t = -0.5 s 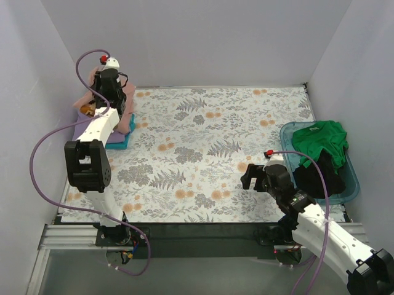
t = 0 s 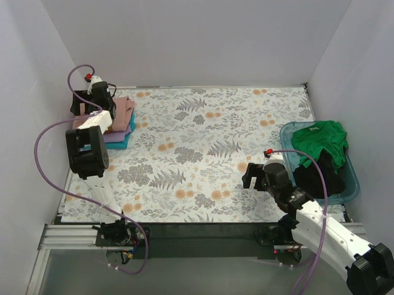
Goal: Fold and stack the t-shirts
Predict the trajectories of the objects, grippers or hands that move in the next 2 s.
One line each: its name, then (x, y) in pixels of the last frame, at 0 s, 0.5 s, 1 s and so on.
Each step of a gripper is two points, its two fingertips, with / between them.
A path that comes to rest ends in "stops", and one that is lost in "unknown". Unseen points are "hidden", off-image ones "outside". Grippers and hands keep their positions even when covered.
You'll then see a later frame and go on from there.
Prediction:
robot's left gripper: (72, 109)/(90, 107) (84, 84)/(105, 75) (158, 134)/(179, 125) (148, 172)/(168, 159) (143, 176)/(162, 163)

